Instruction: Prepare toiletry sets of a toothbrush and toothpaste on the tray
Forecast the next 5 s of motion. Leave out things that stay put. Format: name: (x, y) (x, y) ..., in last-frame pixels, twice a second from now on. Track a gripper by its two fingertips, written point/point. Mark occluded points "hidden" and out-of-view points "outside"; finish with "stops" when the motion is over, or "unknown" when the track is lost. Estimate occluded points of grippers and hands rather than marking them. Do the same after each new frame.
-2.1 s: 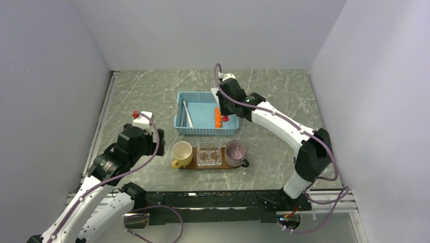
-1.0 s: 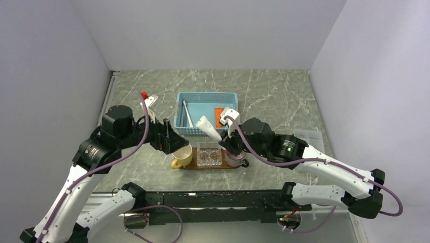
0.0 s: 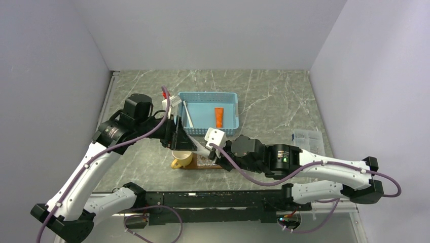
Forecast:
robot's left gripper: (190, 145)/(197, 148) (191, 147)/(194, 149) (193, 148)/(193, 148) (191, 146)/(191, 146) (187, 146)/(187, 146) (194, 138)/(194, 138) (198, 138)/(198, 138) (200, 138)/(200, 138) (202, 139)/(202, 139) (202, 141)/(202, 141) (202, 143)/(202, 143)
robot's right gripper: (209, 156)/(211, 153) (207, 156)/(208, 153) (207, 157)/(210, 151) (214, 154)/(222, 142) (225, 140)/(236, 132) (234, 135)/(247, 131) (243, 140)/(255, 138) (242, 142)/(254, 140) stops

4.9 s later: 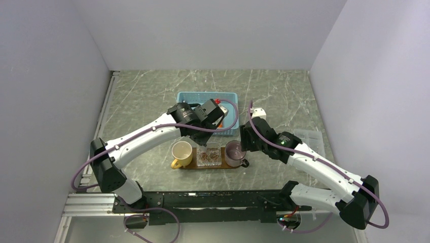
robot's left gripper: (202, 142)/(202, 142) (203, 144)/(203, 144) (203, 144)/(203, 144) (203, 144)/(204, 145) (201, 143)/(205, 146) (199, 135)/(206, 140) (191, 120)/(203, 127) (166, 122)/(186, 131) (159, 129)/(180, 139) (160, 132)/(181, 142) (160, 132)/(180, 142)
robot's right gripper: (242, 143)/(254, 141) (242, 143)/(254, 142) (242, 143)/(254, 142) (242, 143)/(255, 141) (242, 143)/(255, 141) (242, 143)/(255, 141) (234, 131)/(248, 129) (218, 117)/(231, 115) (214, 121)/(226, 120) (215, 125)/(224, 125) (217, 124)/(222, 124)

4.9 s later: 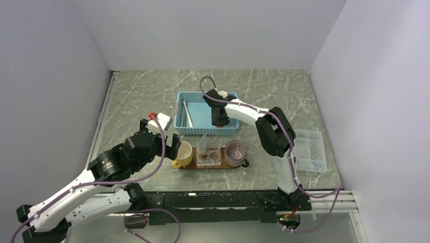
orange toothpaste tube: (220, 117) (220, 112) (222, 94) (216, 99) (202, 106) (197, 115) (195, 120) (195, 122) (195, 123) (195, 129) (195, 136)
robot's left gripper: (160, 132)/(180, 142) (160, 132)/(180, 142) (162, 132)/(182, 141) (176, 130)/(193, 140) (184, 134)/(196, 144) (192, 136)/(198, 146) (202, 138)/(204, 147) (205, 141)/(205, 146) (204, 142)/(205, 145) (202, 147)/(203, 150) (192, 152)/(196, 156)
robot's right gripper: (217, 125)/(222, 124) (218, 117)/(223, 117) (220, 101)/(225, 102) (210, 108)/(214, 108) (197, 115)/(200, 114) (193, 124)/(194, 122) (191, 134)/(191, 131) (191, 135)/(192, 132) (192, 135)/(192, 131) (202, 131)/(207, 123) (208, 133)/(218, 125)

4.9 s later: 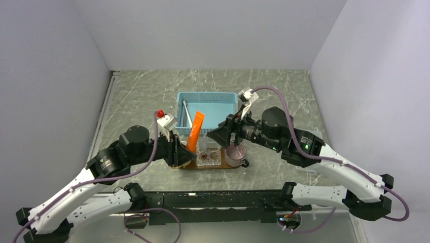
orange toothpaste tube: (195, 135) (197, 141) (195, 144) (194, 144) (194, 145) (194, 145) (196, 148) (213, 141) (221, 137) (218, 137) (214, 138)
robot's left gripper: (193, 152)/(196, 155) (186, 157)/(190, 162) (181, 157)/(185, 163) (180, 158)/(183, 164) (180, 158)/(184, 164) (179, 158)/(183, 164) (177, 153)/(185, 168) (173, 146)/(185, 162) (165, 140)/(181, 155) stops
robot's right gripper: (208, 133)/(218, 125) (210, 128)/(221, 122) (204, 139)/(213, 136) (195, 140)/(201, 139) (197, 140)/(198, 140) (197, 141)/(197, 141) (203, 141)/(203, 140) (220, 133)/(220, 133) (225, 130)/(226, 130) (220, 133)/(220, 132) (215, 134)/(216, 134)

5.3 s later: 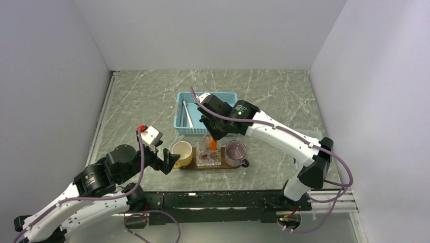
robot's left gripper: (163, 142)/(180, 155) (163, 142)/(180, 155) (162, 141)/(180, 154) (162, 141)/(179, 154) (162, 141)/(179, 153) (163, 141)/(180, 154) (167, 129)/(187, 141) (173, 108)/(193, 113) (181, 105)/(199, 106) (185, 114)/(200, 114) (187, 120)/(200, 119)
robot's right gripper: (214, 135)/(214, 135) (214, 139)/(214, 138) (214, 142)/(214, 141) (213, 142)/(214, 141) (212, 142)/(214, 141) (211, 141)/(217, 138) (218, 131)/(226, 128) (224, 138)/(232, 135) (229, 139)/(236, 136) (235, 139)/(242, 136) (239, 139)/(246, 136)

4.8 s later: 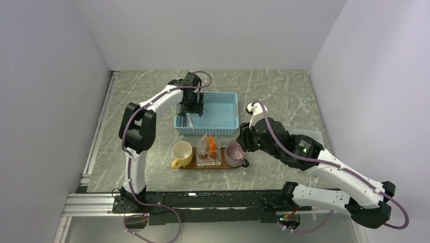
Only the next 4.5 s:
white toothbrush: (188, 114) (190, 114) (195, 114) (195, 110) (195, 104) (193, 113) (196, 139) (196, 159) (197, 171) (195, 174)
grey toothbrush: (182, 115) (184, 115) (191, 114) stops
robot's left gripper: (186, 116)/(200, 116) (189, 121)/(198, 120) (195, 121)/(196, 121) (195, 114)/(197, 114) (195, 101)/(197, 101) (192, 121)/(193, 121) (195, 146)/(195, 147) (195, 169)/(195, 170) (194, 179)/(193, 180) (192, 181)/(192, 183)
robot's right gripper: (238, 139)/(245, 136) (241, 139)/(248, 136) (241, 140)/(248, 137) (241, 140)/(248, 138) (239, 139)/(246, 135) (231, 134)/(239, 129) (219, 140)/(227, 127) (211, 143)/(212, 124) (210, 159)/(207, 143) (208, 162)/(205, 151)

